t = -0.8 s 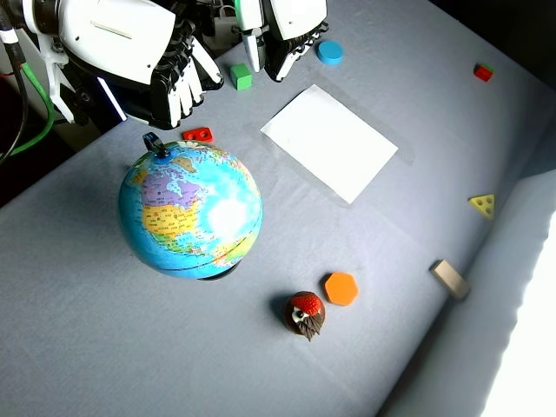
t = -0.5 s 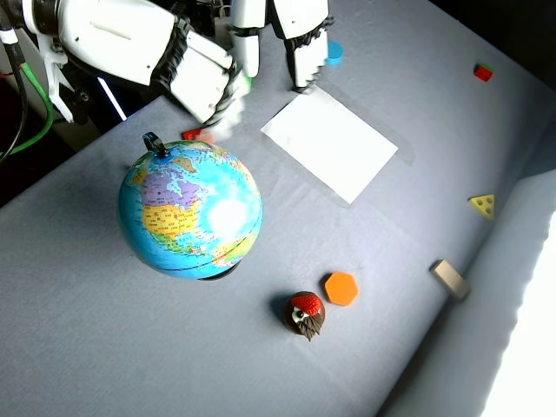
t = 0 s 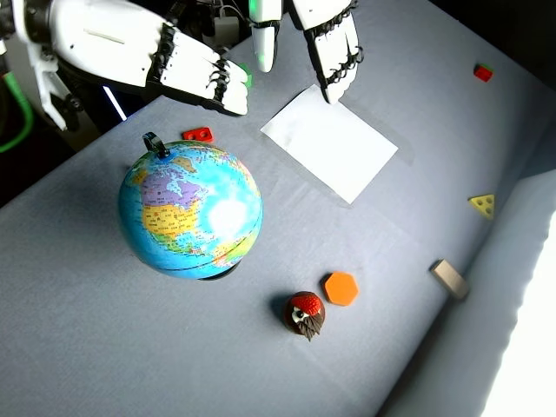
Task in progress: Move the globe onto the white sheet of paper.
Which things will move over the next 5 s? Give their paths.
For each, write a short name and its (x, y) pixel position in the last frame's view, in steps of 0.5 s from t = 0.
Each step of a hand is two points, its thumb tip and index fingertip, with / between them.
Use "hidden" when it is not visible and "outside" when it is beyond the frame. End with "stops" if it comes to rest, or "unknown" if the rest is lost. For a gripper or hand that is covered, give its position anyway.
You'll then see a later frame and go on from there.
blue globe on black stand: (190, 209) (190, 209) (190, 209) (190, 209) (190, 209) (202, 206) (224, 193) (261, 178) (274, 180) (275, 182) (292, 170)
left robot hand: (187, 63)/(246, 76) (123, 74)/(182, 70) (92, 128)/(158, 131) (67, 181)/(142, 190) (95, 221)/(168, 231) (128, 233)/(192, 242) (146, 221)/(208, 227) (169, 204)/(233, 210) (178, 219)/(242, 225) (187, 223)/(252, 231) (203, 211)/(267, 217)
right robot hand: (265, 70)/(332, 102) (269, 76)/(332, 102) (266, 80)/(329, 102) (263, 83)/(326, 102) (259, 84)/(321, 105) (258, 85)/(319, 106) (254, 85)/(315, 108) (247, 84)/(308, 109) (245, 83)/(305, 109) (247, 82)/(307, 107) (246, 81)/(308, 105)

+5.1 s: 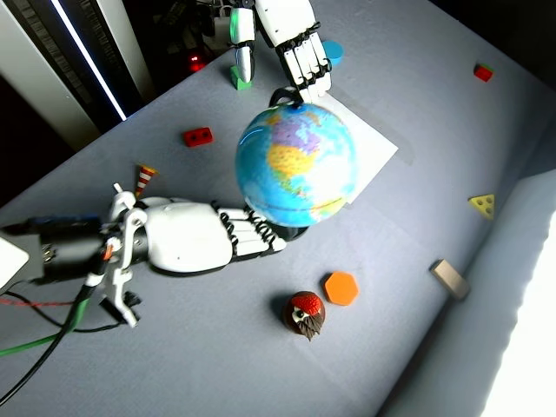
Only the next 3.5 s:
blue globe on black stand: (296, 167) (327, 138) (348, 112) (353, 105) stops
left robot hand: (207, 208)/(270, 214) (245, 183)/(297, 189) (269, 160)/(315, 167) (272, 149)/(318, 161) (248, 141)/(298, 166) (207, 133)/(262, 177) (187, 109)/(226, 161) (181, 74)/(191, 127)
right robot hand: (246, 81)/(308, 105) (245, 79)/(304, 100) (245, 78)/(303, 94) (246, 76)/(304, 94) (233, 75)/(291, 98) (211, 74)/(269, 104) (194, 75)/(242, 101) (181, 76)/(212, 92)

